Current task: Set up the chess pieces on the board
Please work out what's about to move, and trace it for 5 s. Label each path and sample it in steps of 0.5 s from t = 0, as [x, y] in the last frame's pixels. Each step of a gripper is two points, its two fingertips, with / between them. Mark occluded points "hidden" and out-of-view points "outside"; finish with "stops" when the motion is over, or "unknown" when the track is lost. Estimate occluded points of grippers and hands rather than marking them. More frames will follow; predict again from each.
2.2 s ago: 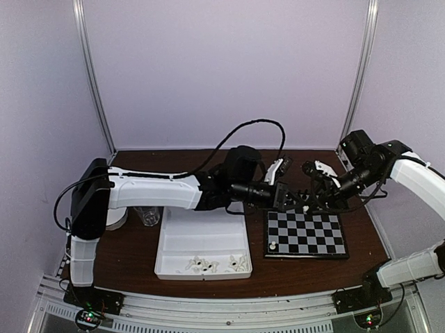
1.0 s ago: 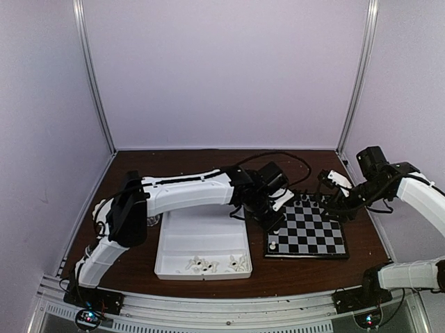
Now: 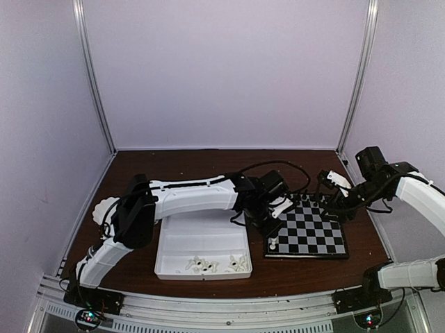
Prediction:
tall white chess piece: [212, 266] [212, 266] [212, 266] [212, 266] [212, 266] [212, 266] [215, 261] [219, 233] [217, 209] [216, 205] [224, 205]
robot's left gripper: [275, 236]/[275, 237] [273, 232]/[278, 237] [226, 187]/[234, 191] [172, 199]/[181, 202] [158, 195]/[168, 198] [158, 197]/[168, 200] [161, 200]/[171, 202] [174, 206]/[183, 209] [204, 209]/[213, 212] [214, 207]/[221, 209] [213, 201]/[217, 202]
robot's right gripper: [321, 216]/[327, 207] [321, 217]/[326, 207] [286, 229]/[285, 217] [231, 251]/[226, 239] [220, 266]/[212, 256] [222, 271]/[214, 263] [223, 265]/[219, 261] [224, 233]/[224, 229] [221, 211]/[222, 209] stops

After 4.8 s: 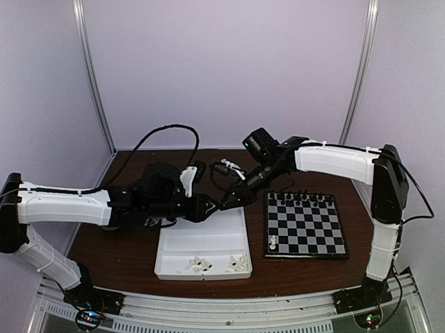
tall white chess piece: [216, 206] [237, 202] [258, 199] [309, 225] [306, 235] [305, 245] stops
robot's left gripper: [213, 204]/[219, 205] [214, 200]/[217, 201] [248, 192]/[250, 193] [310, 221]/[312, 223] [310, 240]/[312, 242] [305, 242]/[307, 244] [303, 243]/[305, 245] [303, 243]/[305, 245] [301, 239]/[308, 248] [265, 201]/[276, 210] [234, 202]/[246, 211]
robot's right gripper: [220, 208]/[221, 206] [220, 209]/[221, 207] [293, 182]/[295, 178] [332, 202]/[337, 197] [336, 206]/[342, 201] [336, 205]/[342, 200] [336, 205]/[342, 200] [336, 206]/[341, 201] [335, 206]/[341, 201] [319, 235]/[319, 224] [309, 248]/[308, 236]

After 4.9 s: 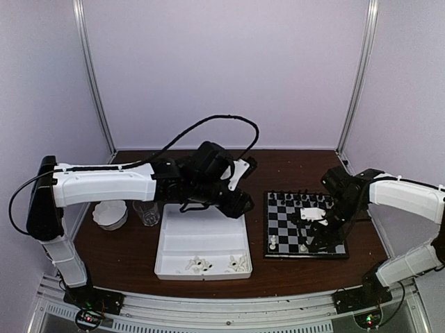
tall white chess piece: [303, 246] [305, 245] [308, 242] [311, 244] [313, 246] stops
robot's left gripper: [241, 198]/[253, 206] [229, 200]/[242, 208] [227, 201]/[240, 210] [227, 202]/[239, 210] [226, 204]/[238, 212] [223, 206]/[235, 215] [190, 235]/[200, 242] [165, 228]/[177, 232] [160, 227]/[172, 231] [161, 227]/[174, 231] [174, 233]/[186, 238]
robot's right gripper: [311, 249]/[310, 236] [305, 247]/[304, 241] [309, 242]/[309, 239] [314, 247]/[314, 244] [314, 247]/[314, 243] [315, 249]/[315, 238] [282, 225]/[281, 217] [231, 256]/[230, 251] [235, 265]/[236, 256] [231, 266]/[232, 260] [234, 257]/[234, 256]

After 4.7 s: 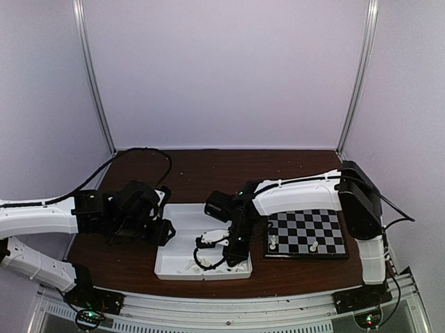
robot's left gripper: [162, 228]/[174, 232] [188, 233]/[199, 236] [211, 236]/[218, 237] [223, 230]/[230, 231] [229, 231]/[232, 232] [229, 232]/[232, 232] [231, 229]/[231, 229] [230, 229]/[230, 229] [192, 225]/[195, 226] [171, 224]/[175, 225] [171, 225]/[176, 226]
robot's right gripper: [232, 264]/[232, 261] [229, 247]/[229, 245] [226, 247]/[226, 246] [233, 236]/[233, 235] [233, 239]/[233, 237] [234, 237]/[234, 236] [234, 237]/[234, 235] [247, 226]/[247, 222] [234, 256]/[232, 251] [222, 264]/[219, 256] [224, 264]/[221, 258]

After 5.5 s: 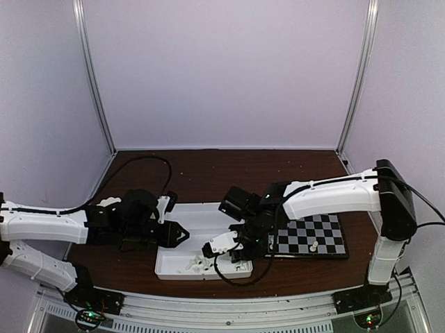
white bishop: [232, 257] [230, 249] [226, 243] [232, 237] [261, 218] [295, 234] [294, 242] [292, 245] stops
robot's left gripper: [181, 233]/[188, 234] [212, 237]/[219, 236] [219, 238]/[225, 237] [225, 235]/[226, 234] [259, 212]/[260, 213] [297, 230]/[298, 231] [297, 236]/[298, 237] [295, 242]/[296, 244] [295, 244]/[296, 246] [293, 239]/[299, 249] [238, 199]/[246, 207]
robot's right gripper: [234, 260]/[232, 256] [232, 251]/[231, 246] [229, 244]/[228, 240] [230, 244]/[229, 239] [285, 209]/[287, 200] [317, 196]/[324, 189] [318, 195]/[326, 188] [318, 195]/[326, 188] [318, 196]/[325, 189] [317, 196]/[325, 189] [292, 197]/[295, 189]

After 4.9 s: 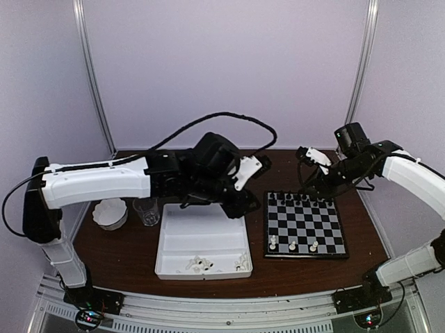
robot's left gripper: [251, 198]/[259, 207] [185, 233]/[194, 238] [161, 229]/[172, 232] [158, 231]/[169, 234] [172, 233]/[183, 235] [206, 232]/[214, 232] [216, 230]/[220, 229] [221, 229]/[223, 228] [225, 228]/[225, 228] [248, 207]/[248, 207] [286, 207]/[287, 207]
robot's right gripper: [301, 192]/[305, 185] [243, 243]/[241, 235] [209, 269]/[207, 259] [212, 266]/[211, 259] [220, 253]/[220, 250] [218, 242]/[218, 239] [222, 238]/[222, 235] [224, 232]/[224, 229] [227, 232]/[227, 229] [251, 212]/[251, 204] [314, 202]/[317, 195]

